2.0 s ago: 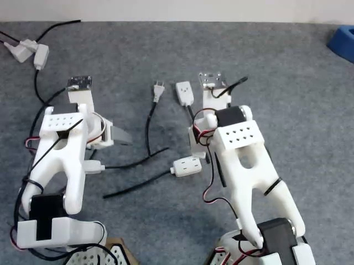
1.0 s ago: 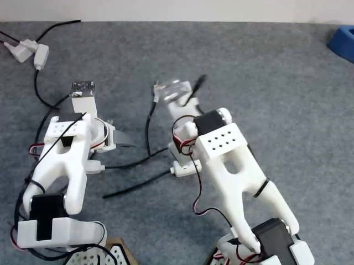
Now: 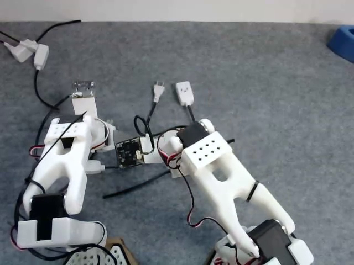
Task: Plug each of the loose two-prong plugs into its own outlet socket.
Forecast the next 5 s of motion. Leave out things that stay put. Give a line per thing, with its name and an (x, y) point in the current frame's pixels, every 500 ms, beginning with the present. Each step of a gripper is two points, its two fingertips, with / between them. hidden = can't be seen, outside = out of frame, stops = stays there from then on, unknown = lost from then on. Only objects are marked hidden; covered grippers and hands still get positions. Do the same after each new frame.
left gripper: (95, 147)/(136, 144) (95, 147)/(136, 144) (95, 147)/(136, 144) (95, 147)/(136, 144) (95, 147)/(136, 144) (95, 145)/(138, 142) (95, 140)/(143, 139) (95, 136)/(148, 136) (107, 148)/(160, 154) (124, 154)/(176, 167) (128, 154)/(167, 155)
right gripper: (186, 150)/(189, 160) (192, 148)/(194, 158) (188, 150)/(191, 159) (186, 150)/(189, 160) (186, 149)/(188, 159) (191, 144)/(191, 153) (201, 137)/(196, 143) (211, 129)/(201, 133) (199, 139)/(188, 144) (191, 139)/(180, 144) (194, 142)/(183, 148)

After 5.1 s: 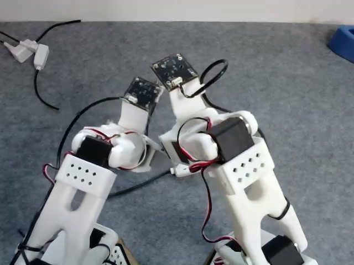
left gripper: (128, 153)/(164, 152) (113, 150)/(152, 147) (97, 146)/(141, 143) (90, 156)/(132, 153) (91, 158)/(132, 156) stops
right gripper: (195, 144)/(184, 149) (199, 143)/(190, 149) (204, 142)/(197, 150) (196, 152)/(194, 162) (191, 150)/(189, 160) (197, 160)/(188, 164) (202, 155)/(192, 155) (203, 159)/(194, 156) (205, 164)/(196, 159) (201, 158)/(192, 153) (197, 154)/(188, 150)

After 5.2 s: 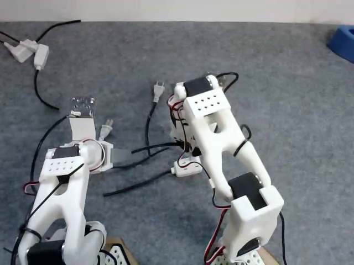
white two-prong plug with black cord: (191, 150) (191, 151) (191, 153) (191, 155) (192, 154) (194, 157) (195, 158) (193, 156) (193, 155) stops
right gripper: (196, 153)/(186, 149) (196, 155)/(186, 150) (196, 156)/(186, 152) (196, 158)/(186, 153) (197, 157)/(187, 153) (199, 160)/(190, 156) (199, 162)/(190, 157) (198, 159)/(189, 155) (198, 158)/(188, 153) stops

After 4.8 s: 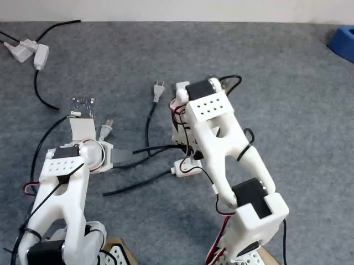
white two-prong plug with black cord: (192, 152) (192, 155) (196, 155) (199, 161) hidden hidden (184, 163) (180, 158) (187, 159) (185, 160) (180, 162)
right gripper: (197, 156)/(188, 151) (197, 158)/(187, 153) (201, 159)/(191, 154) (203, 162)/(194, 156) (201, 153)/(192, 151) (193, 165)/(185, 169) (189, 164)/(179, 167) (185, 158)/(175, 160) (192, 160)/(182, 162) (190, 161)/(180, 162) (185, 162)/(175, 165)

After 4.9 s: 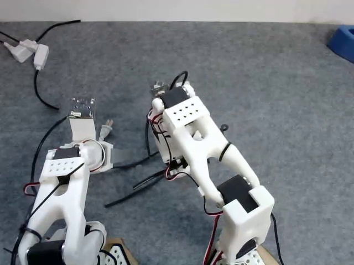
left gripper: (91, 159)/(132, 157) (90, 153)/(130, 151) (89, 148)/(129, 146) (89, 148)/(129, 146) (89, 148)/(129, 146) (89, 148)/(129, 146) (89, 148)/(129, 146) (91, 148)/(131, 146) (106, 128)/(153, 128) (156, 152)/(185, 180) (184, 161)/(190, 212)
right gripper: (184, 162)/(174, 165) (186, 162)/(176, 164) (188, 161)/(178, 163) (189, 162)/(179, 164) (190, 164)/(180, 165) (189, 164)/(179, 164) (188, 164)/(178, 164) (191, 152)/(177, 153) (264, 121)/(238, 119) (263, 178)/(242, 177) (267, 184)/(247, 182)

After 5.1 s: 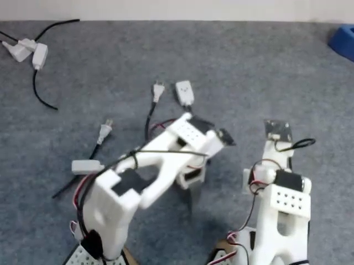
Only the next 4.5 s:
white outlet socket with black cord: hidden hidden (196, 164) (197, 165) hidden hidden hidden hidden (91, 93) (92, 94)
white outlet socket with black cord: (87, 167) (87, 167) (87, 167) (87, 167) hidden (65, 145) stops
left gripper: (190, 163)/(191, 218) (193, 157)/(193, 201) (198, 155)/(196, 194) (197, 158)/(194, 182) (154, 100)/(155, 114) (60, 53)/(68, 64) (33, 53)/(41, 62) (17, 63)/(36, 67) (9, 81)/(50, 83) (17, 98)/(59, 105)
right gripper: (268, 185)/(248, 183) (265, 186)/(245, 184) (264, 186)/(244, 184) (260, 187)/(240, 186) (259, 187)/(240, 186) (259, 187)/(240, 186) (259, 187)/(240, 186) (259, 187)/(240, 186) (259, 187)/(239, 187) (255, 188)/(235, 189)

